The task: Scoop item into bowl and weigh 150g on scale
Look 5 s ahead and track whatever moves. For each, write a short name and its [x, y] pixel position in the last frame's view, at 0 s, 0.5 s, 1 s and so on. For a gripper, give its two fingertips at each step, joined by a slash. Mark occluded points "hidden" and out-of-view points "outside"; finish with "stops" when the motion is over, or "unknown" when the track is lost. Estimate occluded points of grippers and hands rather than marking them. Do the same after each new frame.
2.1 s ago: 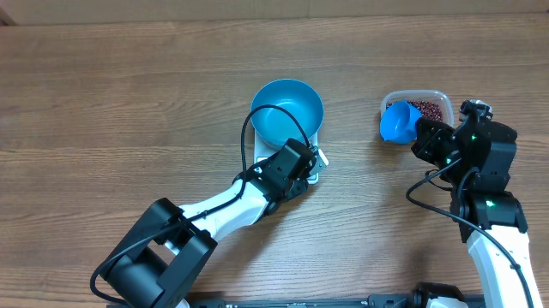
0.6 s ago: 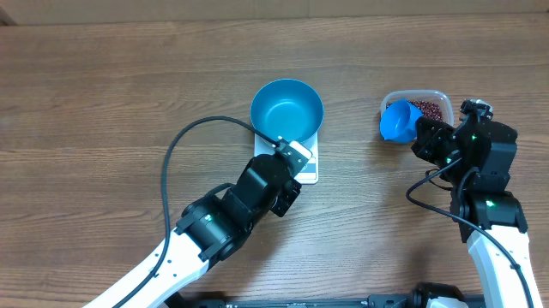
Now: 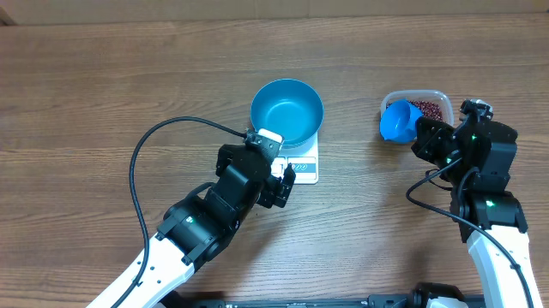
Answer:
robot's left gripper: [245, 149]/[288, 167] [245, 149]/[288, 167] [245, 149]/[288, 167] [238, 145]/[283, 161] [238, 145]/[282, 162] [243, 152]/[285, 173] [235, 147]/[274, 170] [237, 148]/[276, 172] [237, 148]/[276, 172] [237, 149]/[276, 172] [227, 149]/[267, 170]

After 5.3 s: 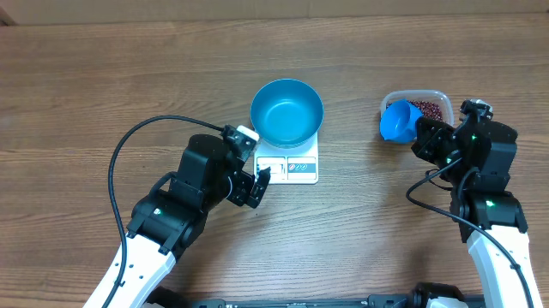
robot's left gripper: [228, 148]/[267, 171] [215, 143]/[252, 167] [216, 145]/[248, 175] [216, 145]/[248, 176] [216, 145]/[248, 176] [216, 144]/[248, 175] [216, 144]/[248, 175] [222, 136]/[253, 169] [227, 143]/[256, 176] stops

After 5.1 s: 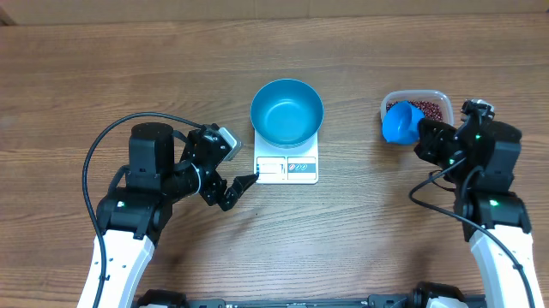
blue measuring scoop: [405, 124] [416, 120] [427, 115] [438, 111] [440, 111] [442, 110] hidden hidden hidden hidden hidden
robot's right gripper: [424, 123]/[424, 123] [456, 90]/[456, 90] [451, 102]/[451, 102] [452, 103]/[452, 103] [452, 103]/[452, 103] [455, 101]/[455, 101] [424, 94]/[424, 94] [424, 95]/[424, 95] [422, 105]/[422, 105] [417, 107]/[417, 107] [404, 113]/[404, 113]

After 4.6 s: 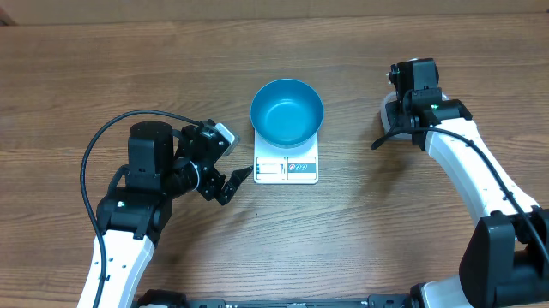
robot's right gripper: [412, 108]/[412, 108] [404, 113]/[404, 113] [411, 110]/[411, 110] [419, 111]/[419, 111] [416, 116]/[416, 116] [418, 116]/[418, 116] [422, 118]/[422, 118] [420, 122]/[420, 122] [421, 124]/[421, 124] [422, 123]/[422, 123] [433, 128]/[433, 128]

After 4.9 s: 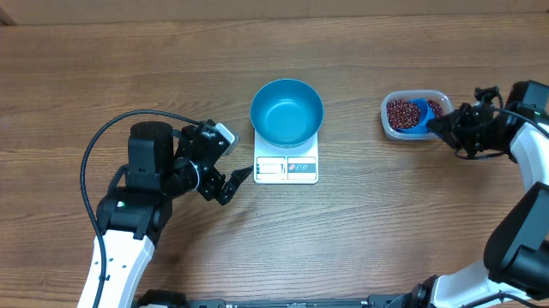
blue measuring scoop: [417, 116] [418, 115] [418, 114] [415, 108] [411, 98] [410, 85] [387, 73] [336, 67] [307, 75] [299, 92] [295, 102]
robot's right gripper: [430, 127]/[430, 127] [436, 129]/[436, 129] [432, 125]/[432, 125] [427, 119]/[427, 119] [426, 111]/[426, 111] [431, 103]/[431, 103] [410, 97]/[410, 97] [351, 83]/[351, 83] [321, 90]/[321, 90] [309, 107]/[309, 107] [303, 115]/[303, 115]

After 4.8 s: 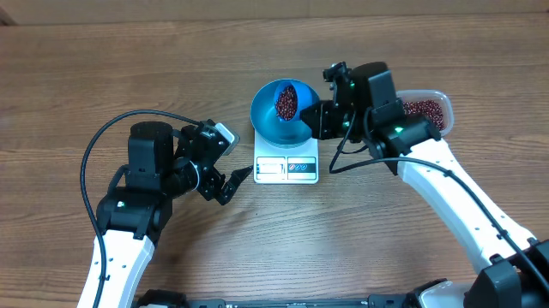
blue measuring scoop: [294, 102] [297, 102] [298, 101] [294, 98] [291, 97] [286, 94] [284, 91] [285, 86] [298, 80] [344, 86] [390, 91]
robot's right gripper: [304, 114]/[304, 114] [307, 112]/[307, 112] [306, 112]/[306, 112] [303, 111]/[303, 111] [303, 111]/[303, 111] [303, 111]/[303, 111] [302, 109]/[302, 109] [299, 99]/[299, 99] [306, 91]/[306, 91] [375, 83]/[375, 83] [427, 99]/[427, 99]

